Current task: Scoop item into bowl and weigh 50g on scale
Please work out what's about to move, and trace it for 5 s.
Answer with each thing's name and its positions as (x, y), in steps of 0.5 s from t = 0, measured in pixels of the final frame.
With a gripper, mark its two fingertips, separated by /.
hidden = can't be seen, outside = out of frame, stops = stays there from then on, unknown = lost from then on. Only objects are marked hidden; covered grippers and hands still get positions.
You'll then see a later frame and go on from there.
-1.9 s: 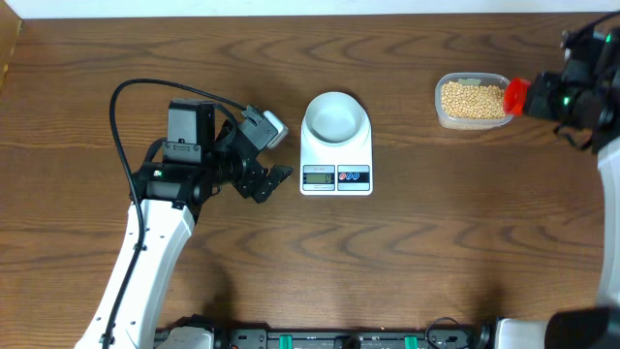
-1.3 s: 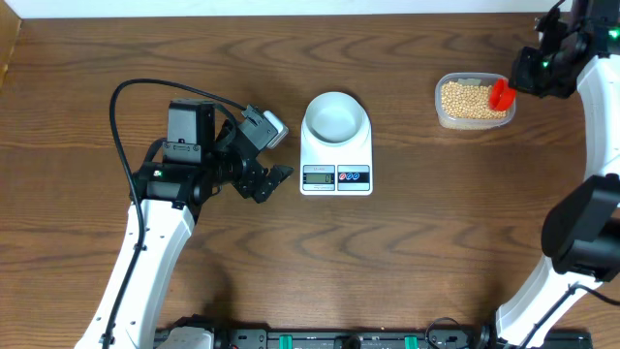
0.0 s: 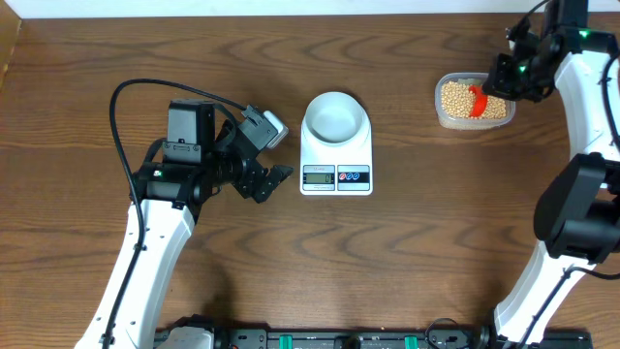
red measuring scoop: (481, 99) (483, 98) (486, 92) (477, 88) (461, 79) (423, 77) (384, 86) (351, 95) (342, 105) (339, 110) (342, 100)
robot's right gripper: (485, 89)/(485, 89) (495, 87)/(495, 87) (508, 84)/(508, 84) (497, 80)/(497, 80) (489, 74)/(489, 74) (439, 65)/(439, 65) (392, 73)/(392, 73) (366, 84)/(366, 84) (351, 96)/(351, 96) (345, 101)/(345, 101) (348, 91)/(348, 91)

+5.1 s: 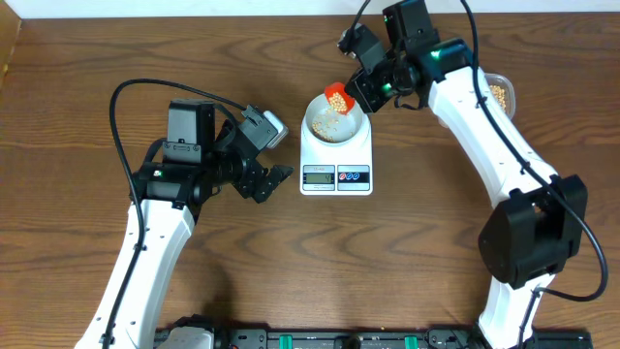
red measuring scoop: (343, 98) (342, 99) (342, 97) (350, 73) hidden hidden hidden (494, 103) (491, 105) (485, 104) (483, 102)
robot's right gripper: (348, 91)/(348, 91) (344, 95)/(344, 95) (343, 96)/(343, 96) (367, 66)/(367, 66) (473, 44)/(473, 44) (499, 68)/(499, 68) (494, 83)/(494, 83) (488, 88)/(488, 88) (482, 92)/(482, 92) stops

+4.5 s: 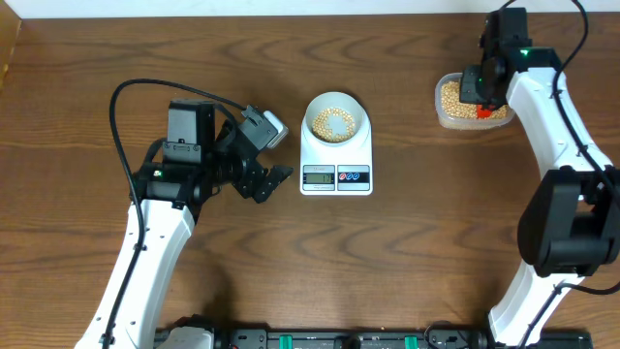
red measuring scoop: (485, 104) (483, 102) (482, 101) (481, 99) (483, 96) (485, 94) (485, 90) (489, 83) (471, 75) (432, 75) (393, 77)
robot's right gripper: (479, 93)/(479, 93) (479, 93)/(479, 93) (482, 92)/(482, 92) (486, 91)/(486, 91) (488, 89)/(488, 89) (497, 87)/(497, 87) (502, 84)/(502, 84) (510, 78)/(510, 78) (505, 70)/(505, 70) (461, 66)/(461, 66) (413, 70)/(413, 70)

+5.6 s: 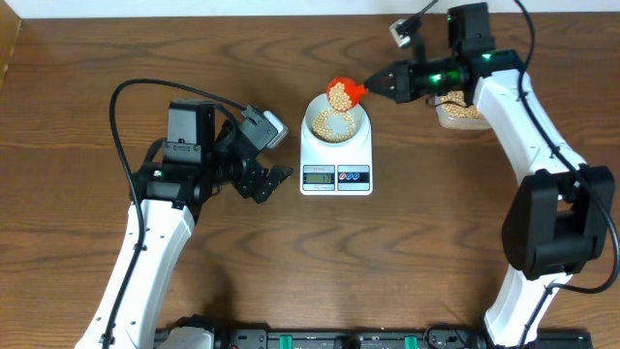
red measuring scoop: (348, 93) (338, 106) (339, 107) (336, 109) (338, 104) (340, 99) (338, 99) (342, 87) (383, 59) (434, 42) (494, 97)
robot's right gripper: (365, 85)/(365, 85) (348, 99)/(348, 99) (345, 103)/(345, 103) (341, 107)/(341, 107) (345, 102)/(345, 102) (344, 98)/(344, 98) (344, 99)/(344, 99) (342, 93)/(342, 93) (390, 61)/(390, 61) (471, 51)/(471, 51) (497, 77)/(497, 77)

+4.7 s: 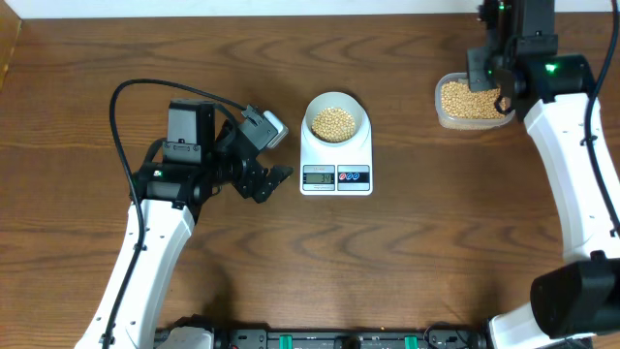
red measuring scoop: hidden (494, 97) (486, 105) (481, 103) (485, 98) (489, 93) (492, 80) (470, 66) (424, 61) (388, 71) (356, 86)
robot's right gripper: (492, 62)/(492, 62) (491, 84)/(491, 84) (482, 95)/(482, 95) (479, 93)/(479, 93) (487, 91)/(487, 91) (505, 88)/(505, 88) (512, 76)/(512, 76) (494, 64)/(494, 64) (443, 57)/(443, 57) (394, 64)/(394, 64) (363, 77)/(363, 77)

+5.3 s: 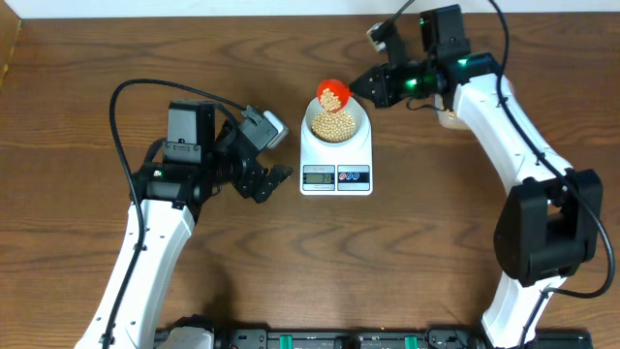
robot's right gripper: (351, 88)/(351, 88) (345, 95)/(345, 95) (348, 96)/(348, 96) (351, 96)/(351, 96) (347, 97)/(347, 97) (348, 97)/(348, 97) (348, 97)/(348, 97) (348, 97)/(348, 97) (350, 98)/(350, 98) (344, 102)/(344, 102) (343, 101)/(343, 101)

